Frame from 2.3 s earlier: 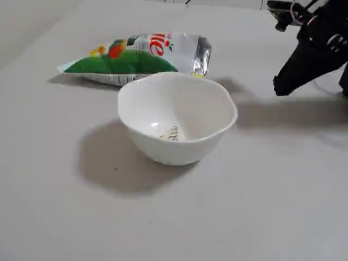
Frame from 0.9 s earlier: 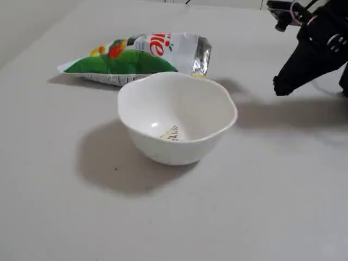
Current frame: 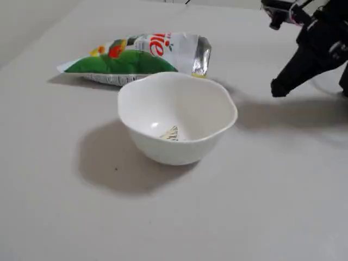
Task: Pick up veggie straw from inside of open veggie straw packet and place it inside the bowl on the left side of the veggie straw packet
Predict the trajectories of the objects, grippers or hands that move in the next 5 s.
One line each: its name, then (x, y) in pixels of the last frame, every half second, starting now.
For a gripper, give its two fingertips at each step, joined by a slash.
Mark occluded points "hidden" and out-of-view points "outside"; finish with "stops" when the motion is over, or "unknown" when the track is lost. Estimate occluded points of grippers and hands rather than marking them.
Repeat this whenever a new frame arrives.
yellow veggie straw: (183, 76) (183, 76) (183, 76) (183, 77) (185, 77) (189, 76) (190, 81) (186, 96) (180, 112) (171, 128) (171, 128)
black robot gripper: (277, 95)/(274, 86) (241, 76)/(238, 69) (208, 68)/(206, 62) (198, 78)/(198, 70) (196, 79)/(197, 72) (197, 76)/(196, 69) (196, 82)/(196, 73) (194, 103)/(194, 88) (194, 117)/(194, 98) (213, 88)/(213, 74) (250, 0)/(247, 0)

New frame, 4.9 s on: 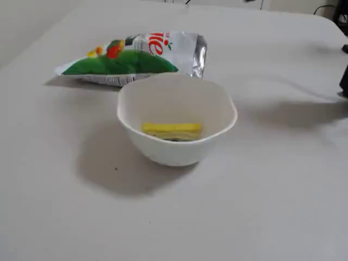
black robot gripper: (250, 0)/(247, 0) (271, 61)/(264, 53) (276, 74)/(270, 65) (279, 82)/(274, 73) stops

